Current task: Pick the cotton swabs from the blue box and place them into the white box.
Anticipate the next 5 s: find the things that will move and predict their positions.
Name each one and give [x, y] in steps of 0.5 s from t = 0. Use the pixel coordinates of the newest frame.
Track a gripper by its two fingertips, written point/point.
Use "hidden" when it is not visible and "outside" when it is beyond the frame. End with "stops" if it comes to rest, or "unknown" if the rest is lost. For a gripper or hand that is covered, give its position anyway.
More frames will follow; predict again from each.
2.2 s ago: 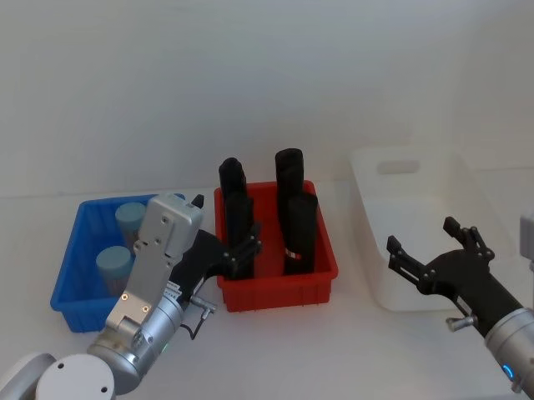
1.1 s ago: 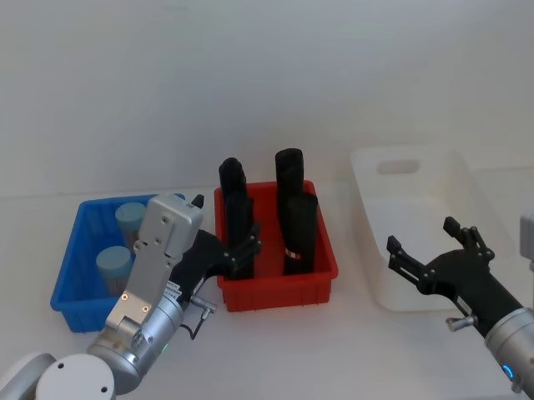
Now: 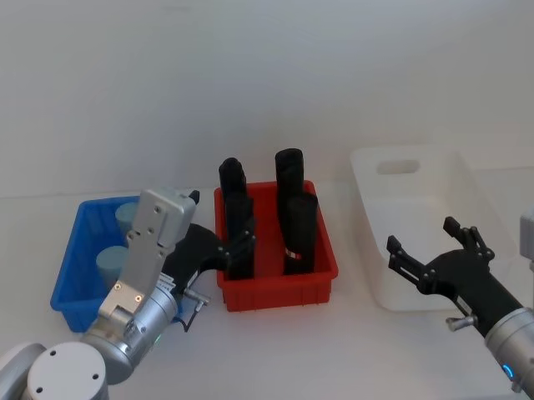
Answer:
cotton swab jar with blue lid: [116, 271] [116, 271] hidden [116, 271] [116, 271] [116, 271] [115, 271] [113, 270] [119, 253] [145, 233] [181, 220]
robot's left gripper: [196, 199]/[249, 224] [172, 196]/[224, 218] [130, 204]/[180, 220] [105, 220]/[155, 231] [95, 233]/[143, 242] [87, 243]/[135, 250] [87, 252]/[134, 258] [95, 257]/[127, 261] [100, 241]/[131, 246] [122, 208]/[154, 218] [165, 194]/[195, 210]

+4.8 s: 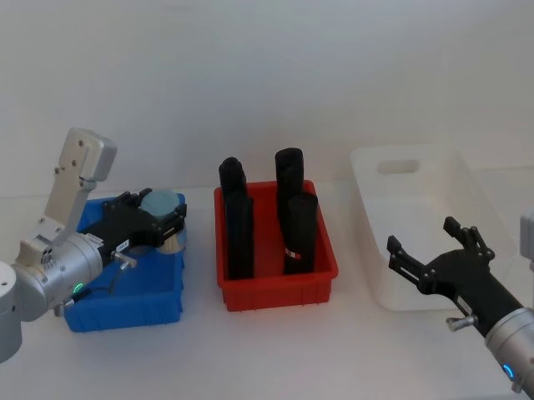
cotton swab jar with blue lid: [164, 221] [206, 218] [242, 220] [251, 221] [255, 222] [257, 222] [257, 222] [257, 222] [255, 222] [250, 223] [296, 211]
robot's left gripper: [147, 198]/[177, 211] [192, 192]/[220, 210] [231, 190]/[257, 212] [243, 190]/[268, 213] [247, 191]/[271, 214] [248, 191]/[272, 214] [248, 191]/[272, 214] [248, 191]/[272, 214] [248, 191]/[272, 214] [242, 186]/[277, 220] [241, 186]/[277, 220]
robot's right gripper: [391, 242]/[445, 222] [391, 242]/[445, 222] [391, 242]/[445, 222] [382, 245]/[435, 223] [340, 254]/[388, 225] [285, 269]/[326, 231] [262, 261]/[301, 222] [238, 253]/[276, 215] [228, 245]/[255, 217] [226, 243]/[250, 218] [250, 231]/[276, 206]

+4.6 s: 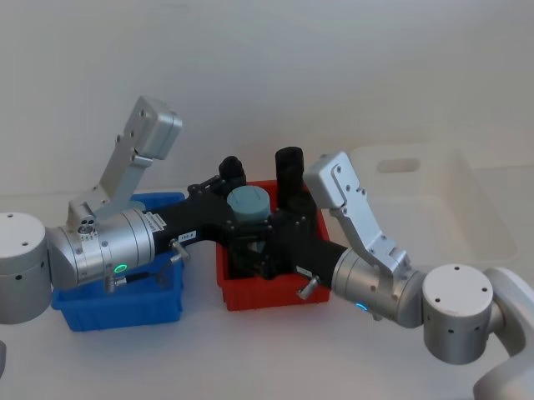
cotton swab jar with blue lid: [249, 223] [308, 208] [367, 193] [417, 186] [432, 212] [446, 238] [458, 259] stops
robot's left gripper: [241, 186]/[277, 220] [241, 186]/[278, 220] [241, 186]/[278, 220] [241, 186]/[278, 220] [241, 186]/[278, 220] [241, 186]/[278, 220] [241, 186]/[278, 220] [241, 186]/[278, 220] [241, 186]/[277, 220] [235, 190]/[275, 223] [225, 194]/[270, 226]
robot's right gripper: [228, 242]/[252, 216] [257, 227]/[284, 203] [329, 202]/[359, 183] [397, 193]/[429, 181] [422, 204]/[453, 196] [419, 212]/[457, 202] [416, 210]/[463, 197] [426, 186]/[477, 173] [430, 178]/[482, 165] [418, 198]/[471, 183] [402, 225]/[455, 207]

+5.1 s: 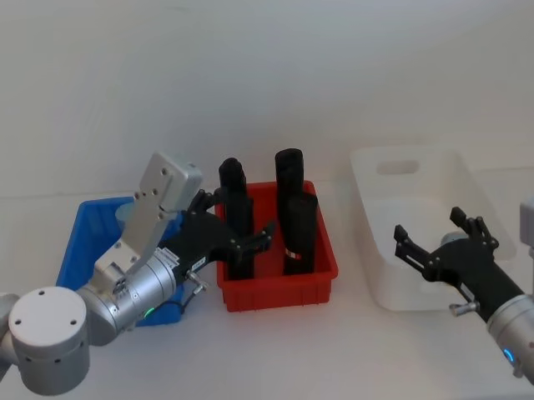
black roll with red label: [300, 236] [300, 236] [300, 236] [300, 236] [300, 236] [300, 236] [300, 236] [300, 236] [299, 236] [301, 228] [311, 209]
robot's left gripper: [223, 195]/[269, 226] [212, 199]/[262, 227] [200, 202]/[255, 228] stops
robot's right gripper: [398, 231]/[451, 213] [391, 242]/[445, 223] [391, 242]/[445, 222] [386, 242]/[439, 221] [370, 237]/[419, 214] [341, 231]/[385, 206] [308, 230]/[346, 203] [286, 235]/[320, 207] [277, 233]/[305, 209] [279, 225]/[295, 210] [294, 197]/[311, 184]

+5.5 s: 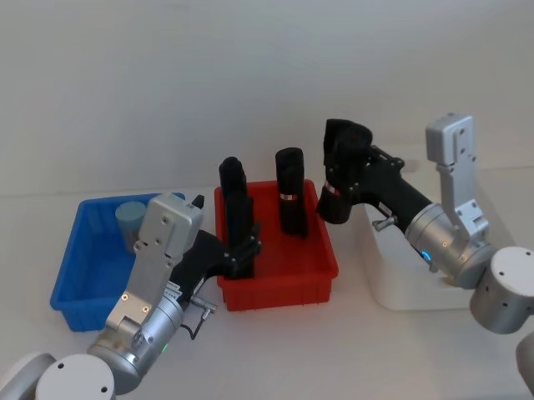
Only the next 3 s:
black roll with red label: [342, 171] [391, 152] [423, 164] [431, 182] [431, 201] [430, 219] [429, 230]
robot's right gripper: [327, 157]/[348, 145] [378, 136]/[402, 127] [411, 144]/[437, 138] [418, 160]/[444, 153] [411, 167]/[457, 156] [410, 167]/[460, 154] [410, 166]/[461, 154]

